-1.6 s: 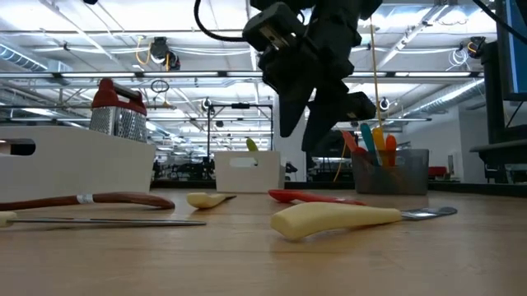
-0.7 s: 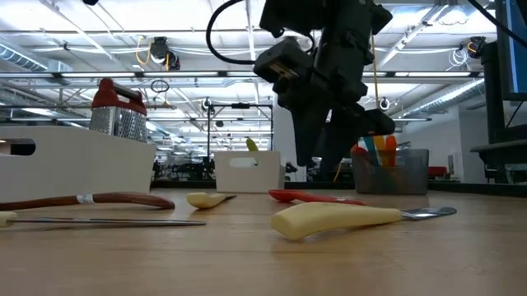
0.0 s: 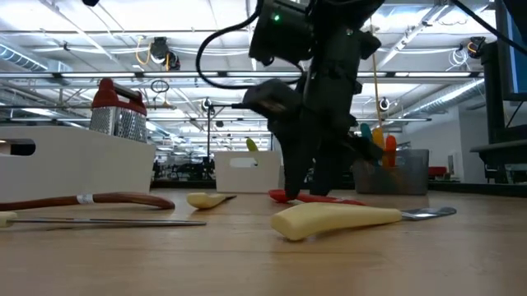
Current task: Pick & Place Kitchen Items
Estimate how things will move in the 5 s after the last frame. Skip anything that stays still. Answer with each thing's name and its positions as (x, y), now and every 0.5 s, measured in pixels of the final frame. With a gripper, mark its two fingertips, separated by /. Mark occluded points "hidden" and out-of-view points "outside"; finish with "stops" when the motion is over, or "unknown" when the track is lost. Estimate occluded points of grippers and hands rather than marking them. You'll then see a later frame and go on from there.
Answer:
red spatula: (315, 197) (311, 197) (306, 196) (301, 196) (267, 177) (230, 149) (215, 93) (225, 77) (241, 98) (257, 119) (249, 142)
robot's right gripper: (296, 221)/(316, 227) (329, 268)/(350, 266) (332, 261)/(336, 261) (293, 215)/(296, 216) (254, 188)/(257, 190) (225, 167)/(228, 170) (199, 96)/(201, 99) (239, 78)/(240, 80) (266, 112)/(267, 114) (255, 130)/(257, 132) (253, 132)/(256, 138)

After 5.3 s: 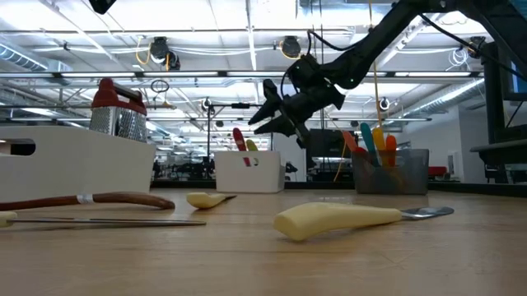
robot's left gripper: outside outside outside (81, 8)/outside (47, 25)/(33, 9) (52, 31)/(42, 13) (64, 18)/outside (113, 103)/(108, 95) (112, 144)/(101, 140) (113, 156)/(82, 155) (109, 169)/(80, 169)
robot's right gripper: (251, 130)/(255, 137) (233, 61)/(233, 63) outside outside outside outside outside stops

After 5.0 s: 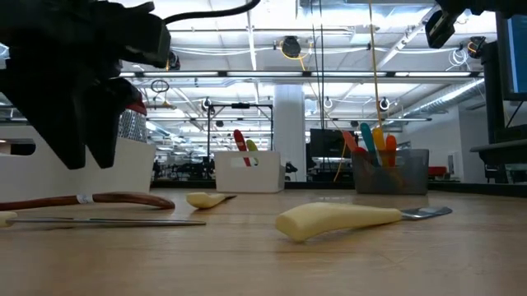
brown wooden spoon: (84, 200) (84, 200) (85, 200) (89, 200) (94, 196) (97, 192) (99, 173) (124, 135) (181, 99) (239, 64) (268, 76)
robot's left gripper: (109, 169)/(80, 169) (100, 202)/(67, 216) (100, 214)/(74, 226) (108, 217)/(103, 220) (107, 205)/(104, 207) (94, 188)/(94, 188) (90, 187)/(90, 187) (132, 105)/(132, 105) (240, 11)/(240, 11) (265, 35)/(265, 35) (272, 89)/(272, 89)

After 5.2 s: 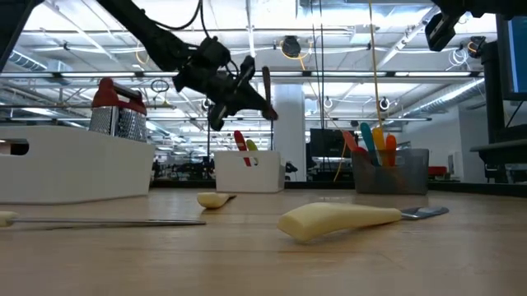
brown wooden spoon: (268, 95) (264, 115) (260, 126) (259, 134) (270, 160) (271, 167) stops
robot's left gripper: (269, 106)/(269, 106) (261, 127)/(261, 127) (256, 139)/(256, 139) (254, 146)/(255, 146) (255, 147)/(262, 138) (270, 87)/(274, 74) (293, 23)/(297, 7) (257, 63)/(269, 49) (247, 140)/(264, 129) (227, 165)/(245, 156) (225, 170)/(243, 162)
robot's right gripper: outside outside outside outside outside outside (414, 7)/(414, 8) outside/(414, 0) outside stops

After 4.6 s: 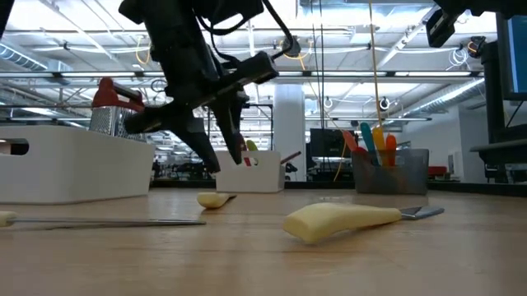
cream-handled knife: (216, 200) (217, 200) (217, 200) (218, 200) (206, 198) (202, 198) (202, 198) (197, 197) (197, 194) (218, 184) (287, 138)
robot's left gripper: (223, 170)/(241, 162) (224, 170)/(243, 162) (211, 175)/(246, 162) (208, 208)/(246, 197) (207, 188)/(243, 177) (186, 181)/(221, 175) (173, 224)/(208, 223) (182, 223)/(188, 223) (194, 196)/(200, 195) (214, 191)/(220, 189) (284, 143)/(289, 137)

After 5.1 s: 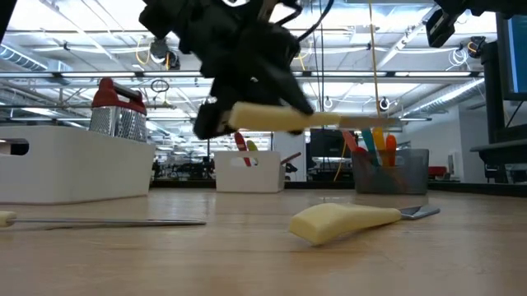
cream-handled knife: (311, 119) (318, 67) (224, 44) (137, 49) (49, 72) (56, 76) (54, 105) (54, 136) (66, 143) (78, 151) (78, 151)
robot's left gripper: (302, 123)/(307, 116) (324, 67)/(328, 59) (233, 46)/(237, 40) (143, 51)/(149, 48) (18, 52)/(27, 52) (36, 68)/(43, 68) (17, 102)/(25, 103) (30, 132)/(37, 132) (20, 130)/(54, 134) (74, 103)/(106, 89) (107, 27)/outside

